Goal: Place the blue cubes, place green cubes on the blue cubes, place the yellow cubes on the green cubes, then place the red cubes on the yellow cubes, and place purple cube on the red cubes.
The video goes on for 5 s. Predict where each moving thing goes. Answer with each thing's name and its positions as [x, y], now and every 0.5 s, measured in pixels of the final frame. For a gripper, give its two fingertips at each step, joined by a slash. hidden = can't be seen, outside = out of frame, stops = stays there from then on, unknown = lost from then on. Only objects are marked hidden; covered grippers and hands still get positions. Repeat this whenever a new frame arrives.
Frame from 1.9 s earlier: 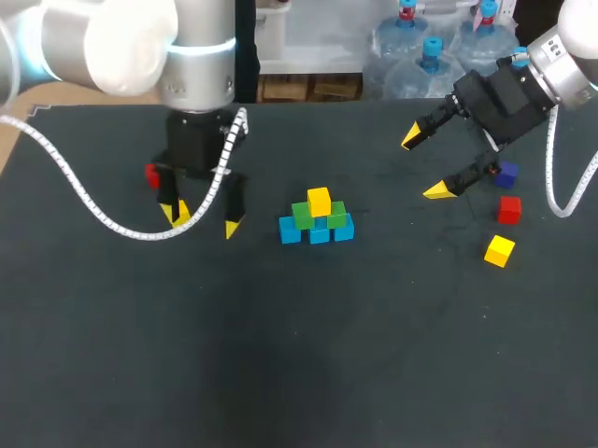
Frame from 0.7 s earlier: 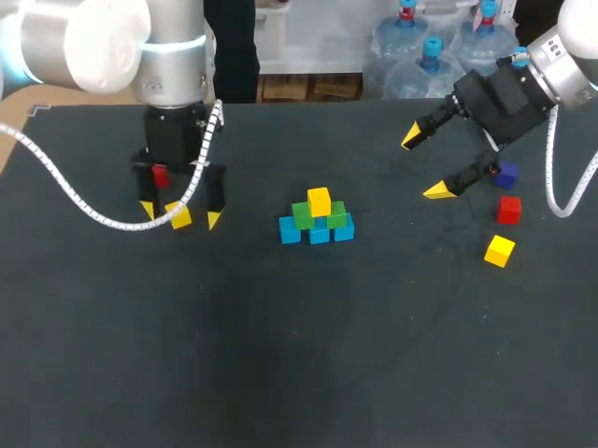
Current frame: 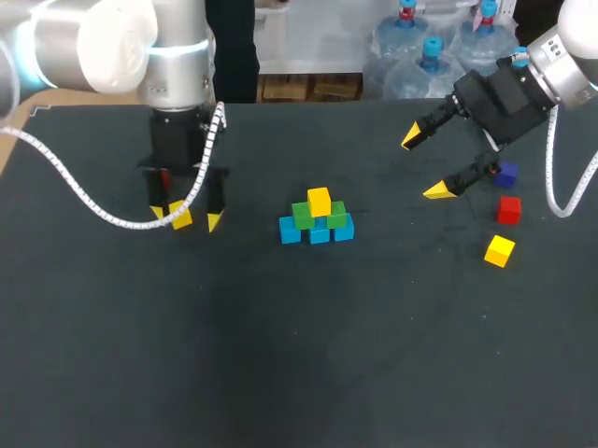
robot's left gripper: [165, 222]/[207, 227] [173, 226]/[195, 229] [185, 211]/[200, 216] [167, 184]/[193, 209] [166, 183]/[182, 209] [164, 169]/[163, 208] [168, 176]/[163, 214] [181, 163]/[166, 204] [182, 177]/[160, 216] stops

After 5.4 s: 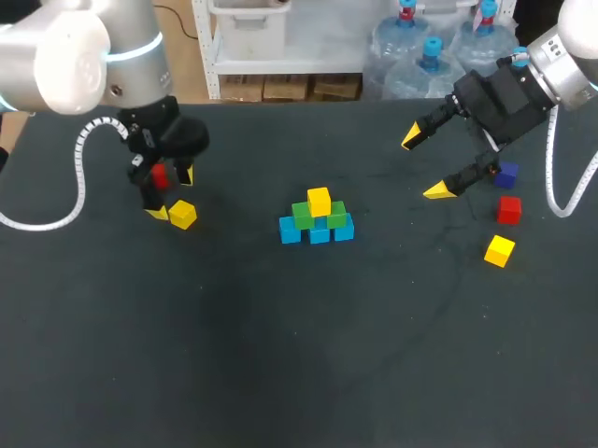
yellow cube: [182, 215] [182, 215] [182, 215] [184, 214] [184, 214] [184, 214] [188, 212] [214, 216] [228, 231] [228, 240] [235, 246]
robot's left gripper: [187, 184]/[164, 216] [187, 191]/[166, 223] [183, 196]/[168, 222] [184, 195]/[166, 227] [196, 192]/[176, 224] [196, 193]/[177, 224] [192, 206]/[185, 218] [219, 207]/[218, 219] [231, 223]/[236, 236] [234, 230]/[238, 245] [233, 232]/[240, 252]

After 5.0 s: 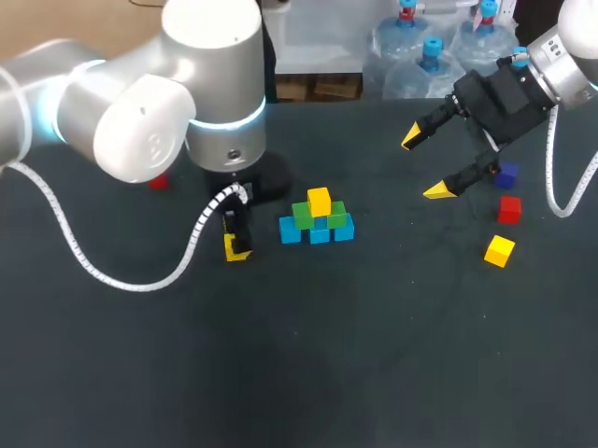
yellow cube: [235, 246] [235, 246] [235, 246] [235, 246] [235, 246] [234, 244] [234, 243] [237, 231] [243, 212] [250, 193] [255, 178]
robot's left gripper: [233, 232]/[240, 252] [217, 212]/[227, 256] [218, 209]/[223, 252] [224, 215]/[233, 257] [224, 217]/[232, 258] [225, 220]/[233, 260] [226, 226]/[232, 256] [234, 233]/[236, 247] [238, 207]/[239, 222] [249, 189]/[249, 204] [253, 172]/[253, 188]

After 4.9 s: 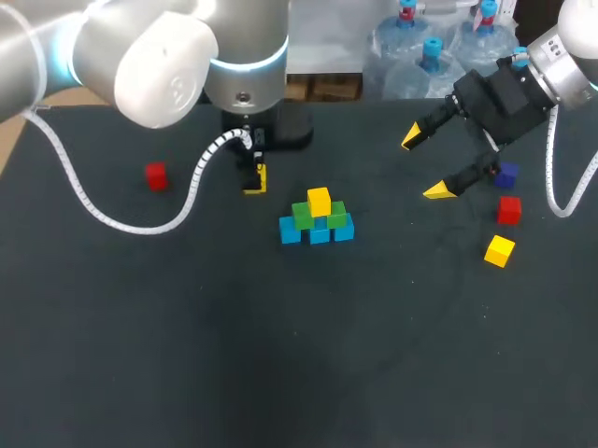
yellow cube: [255, 178] [257, 177] [259, 176] [269, 178] [287, 183] [293, 192] [298, 200] stops
robot's left gripper: [253, 173]/[253, 189] [255, 171]/[254, 187] [255, 171]/[255, 186] [263, 173]/[265, 189] [285, 182]/[288, 198] [291, 192]/[294, 208] [294, 196]/[298, 211] [296, 198]/[300, 214] stops

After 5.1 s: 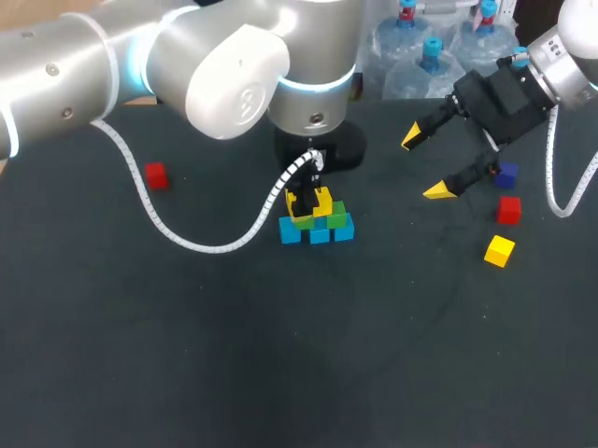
robot's left gripper: [294, 201]/[298, 216] [293, 202]/[297, 217] [291, 202]/[296, 217] [291, 201]/[295, 216] [288, 193]/[296, 225] [285, 176]/[298, 221] [268, 181]/[276, 208] [262, 213]/[262, 214] [265, 222]/[265, 222] [250, 226]/[250, 226] [249, 228]/[249, 228]

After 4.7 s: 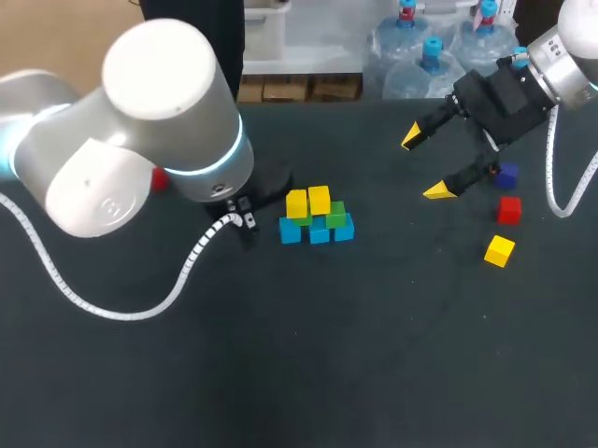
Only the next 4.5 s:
robot's left gripper: [247, 227]/[247, 227] [247, 222]/[251, 231] [241, 205]/[257, 248] [240, 203]/[257, 251] [236, 196]/[254, 245] [225, 194]/[238, 244] [227, 187]/[237, 236] stops

